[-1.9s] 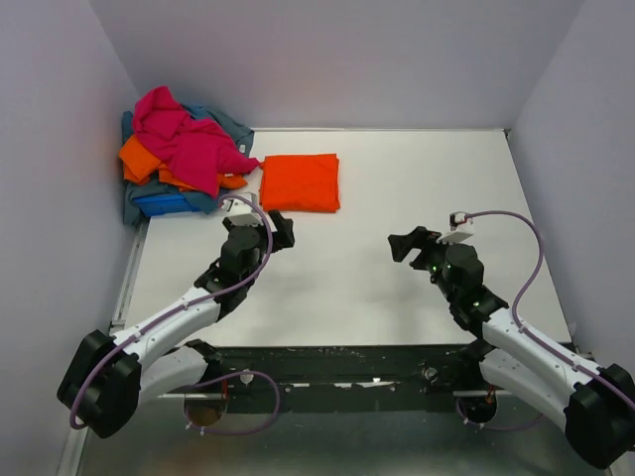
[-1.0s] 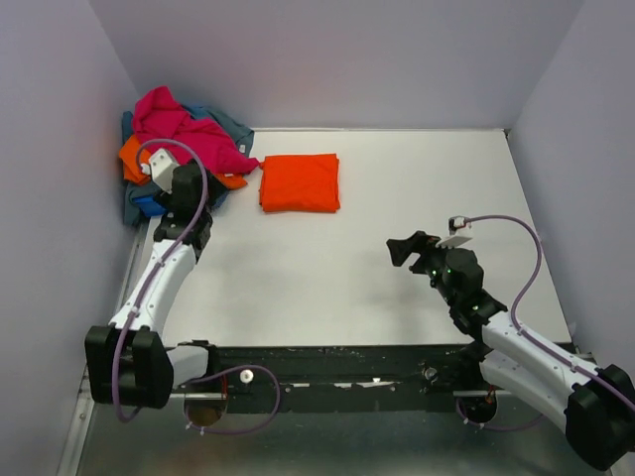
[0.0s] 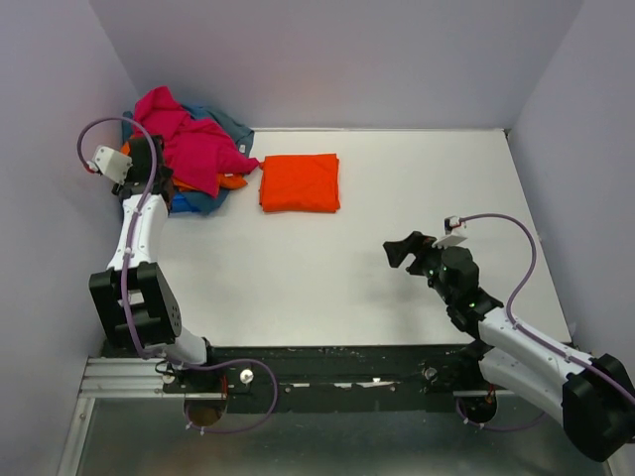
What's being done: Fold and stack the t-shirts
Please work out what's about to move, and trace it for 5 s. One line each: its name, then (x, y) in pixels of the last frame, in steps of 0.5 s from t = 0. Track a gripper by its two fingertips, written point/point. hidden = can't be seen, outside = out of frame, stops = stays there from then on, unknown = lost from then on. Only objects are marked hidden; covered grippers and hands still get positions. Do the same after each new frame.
slate teal t-shirt: (171, 174) (171, 174) (171, 174) (171, 174) (171, 174) (170, 171) (169, 167) (158, 164) (147, 161) (150, 184) (151, 189)
crumpled orange t-shirt: (173, 165) (173, 165) (173, 165) (173, 165) (173, 165) (174, 161) (175, 155) (165, 147) (153, 144) (157, 171) (160, 177)
magenta t-shirt: (189, 141) (189, 141) (189, 141) (189, 141) (189, 141) (189, 139) (190, 136) (189, 137) (181, 140) (180, 155) (182, 157)
steel blue t-shirt: (210, 139) (210, 139) (210, 139) (210, 139) (210, 139) (211, 139) (212, 140) (211, 145) (205, 154) stops
robot's left gripper: (147, 197)/(155, 176) (152, 197)/(159, 182) (148, 193)/(148, 193) (115, 152)/(117, 144) (145, 200)/(149, 188) (148, 190)/(149, 188) (132, 160)/(132, 160) (95, 121)/(95, 121) (61, 97)/(61, 97) (119, 180)/(119, 180) (127, 162)/(127, 162)

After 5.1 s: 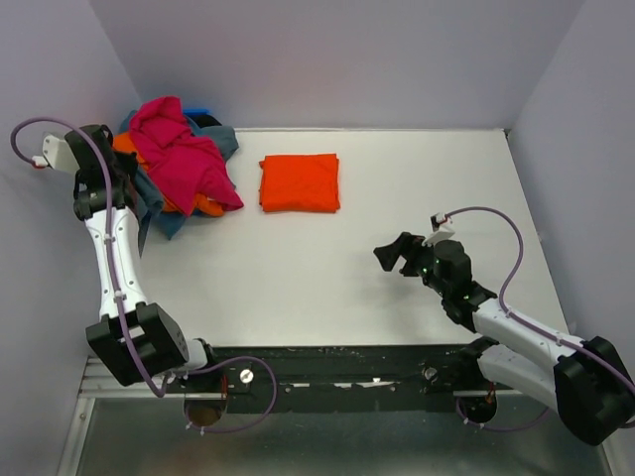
slate teal t-shirt: (151, 188) (139, 137) (117, 137) (75, 213) (186, 157) (313, 191) (385, 244) (384, 249) stops
crumpled orange t-shirt: (161, 177) (175, 117) (242, 162) (256, 176) (256, 176) (256, 176) (256, 176) (256, 176) (256, 176) (254, 175) (246, 169)
magenta t-shirt: (183, 157) (201, 134) (230, 149) (241, 154) stops
steel blue t-shirt: (200, 156) (181, 159) (172, 161) (160, 173) stops
robot's left gripper: (125, 158)/(125, 158) (66, 48)/(66, 48) (25, 48)/(25, 48) (20, 63)/(20, 63) (157, 73)/(157, 73) (332, 72)/(332, 72) (321, 124)/(363, 120) (234, 139)/(268, 138) (222, 155)/(252, 152) (221, 169)/(240, 162) (228, 155)/(228, 155)
robot's right gripper: (377, 249)/(402, 251) (376, 249)/(402, 250) (376, 249)/(402, 250) (375, 251)/(400, 252) (377, 248)/(402, 249) (399, 237)/(426, 243) (415, 240)/(441, 249) (407, 244)/(434, 251) (405, 243)/(432, 251) (402, 245)/(429, 252) (399, 247)/(426, 253)

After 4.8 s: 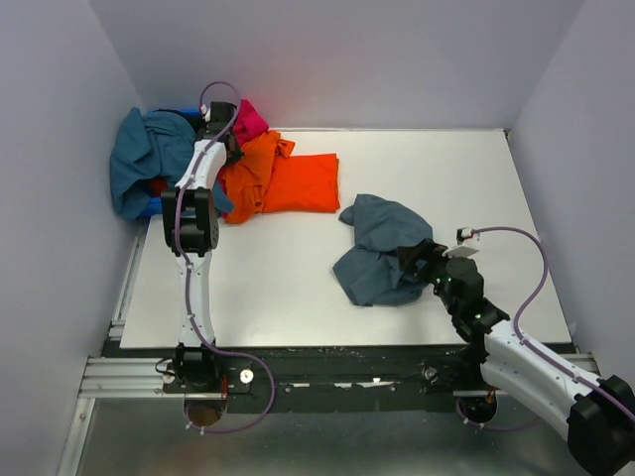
slate teal t-shirt: (384, 252) (384, 252) (384, 252) (384, 252) (384, 252) (384, 252) (386, 255) (397, 271) (407, 287) (414, 296) (415, 294)
crumpled orange t-shirt: (250, 175) (241, 162) (157, 146) (149, 171) stops
steel blue t-shirt: (162, 169) (162, 169) (174, 172) stops
robot's left gripper: (229, 162)/(231, 161) (216, 138)/(216, 138) (76, 113)/(76, 113) (133, 126)/(156, 101) (215, 127)/(243, 109) (280, 200)/(313, 194) (299, 237)/(328, 238) (321, 237)/(345, 245) (310, 225)/(337, 234) (331, 240)/(355, 252) (331, 263)/(354, 276)
robot's right gripper: (400, 247)/(426, 253) (399, 247)/(425, 253) (397, 247)/(423, 253) (394, 248)/(420, 253) (394, 247)/(420, 252) (398, 243)/(424, 251) (418, 263)/(427, 266) (407, 200)/(407, 200) (449, 178)/(476, 186) (436, 257)/(460, 267) (442, 280)/(454, 288)

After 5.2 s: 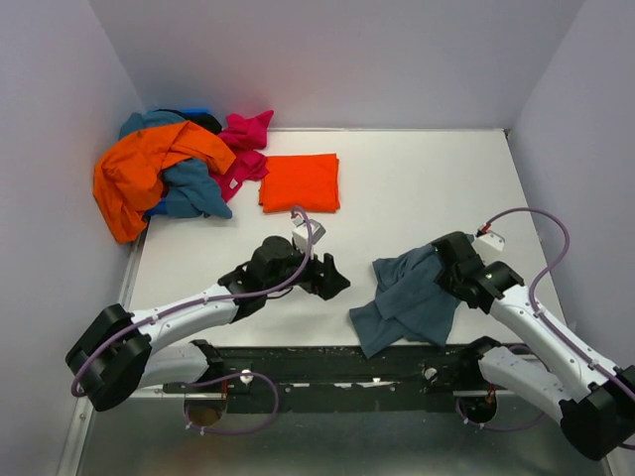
slate teal t-shirt: (415, 294) (415, 294) (415, 294) (415, 294) (415, 294) (404, 271) (387, 238) (368, 223) (343, 262) (333, 261) (335, 263)
robot's left gripper: (329, 269)/(352, 282) (327, 274)/(350, 286) (343, 256)/(368, 264) (363, 259)/(386, 262) (373, 263)/(387, 264) (380, 245)/(380, 245) (316, 172)/(316, 172) (257, 176)/(257, 176) (244, 221)/(244, 221) (226, 190)/(226, 190) (214, 205)/(235, 185)
robot's right gripper: (443, 277)/(455, 284) (446, 282)/(454, 288) (464, 265)/(466, 267) (438, 271)/(452, 278) (443, 279)/(451, 284) (461, 258)/(461, 258) (492, 193)/(492, 193) (478, 208)/(478, 208) (404, 273)/(404, 274) (395, 262)/(415, 266) (414, 277)/(435, 288)

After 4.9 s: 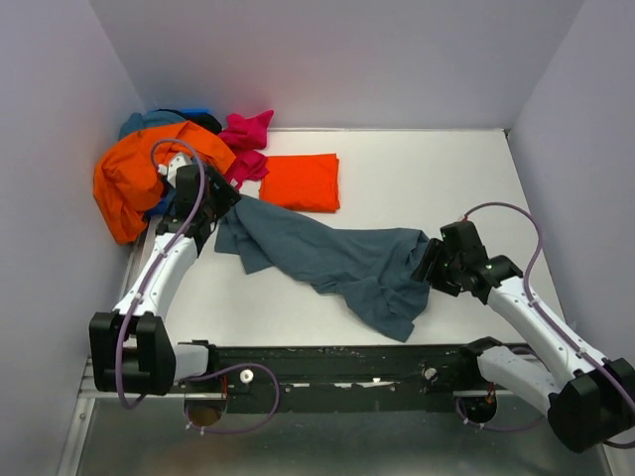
slate teal t-shirt: (335, 263) (335, 263) (341, 251) (339, 253) (339, 253) (341, 252) (339, 252) (339, 252) (333, 246) (343, 229) (335, 240)
robot's left gripper: (215, 208)/(235, 189) (217, 226)/(237, 208) (222, 251)/(239, 235) (236, 283)/(252, 266) (250, 271)/(257, 263) (244, 252)/(244, 252) (226, 243)/(226, 243) (221, 238)/(221, 238) (220, 232)/(220, 232) (219, 191)/(219, 191) (235, 256)/(235, 256)
robot's right gripper: (413, 275)/(434, 285) (424, 284)/(425, 285) (447, 225)/(447, 225) (436, 229)/(452, 239) (438, 256)/(453, 266) (436, 286)/(451, 298) (440, 294)/(450, 304) (445, 298)/(446, 299) (452, 268)/(452, 268) (463, 181)/(463, 181) (448, 251)/(448, 251)

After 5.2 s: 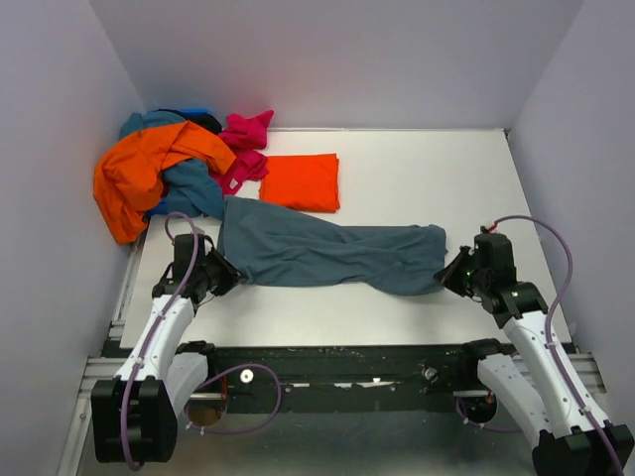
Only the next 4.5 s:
slate teal t-shirt: (327, 252) (327, 251) (332, 238) (366, 193) (405, 202) (323, 144) (347, 156) (388, 203) (368, 174) (332, 99)
robot's left gripper: (244, 279)/(247, 276) (246, 280)/(251, 275) (241, 236)/(241, 236) (180, 101)/(180, 101) (203, 90)/(203, 90) (172, 34)/(172, 34) (146, 57)/(146, 57) (177, 130)/(177, 130) (178, 89)/(178, 89) (161, 17)/(161, 17)
robot's right gripper: (436, 275)/(436, 275) (432, 278)/(432, 278) (447, 240)/(447, 240) (575, 132)/(575, 132) (583, 95)/(583, 95) (518, 73)/(518, 73) (615, 101)/(615, 101) (604, 133)/(604, 133) (528, 76)/(528, 76) (540, 29)/(540, 29)

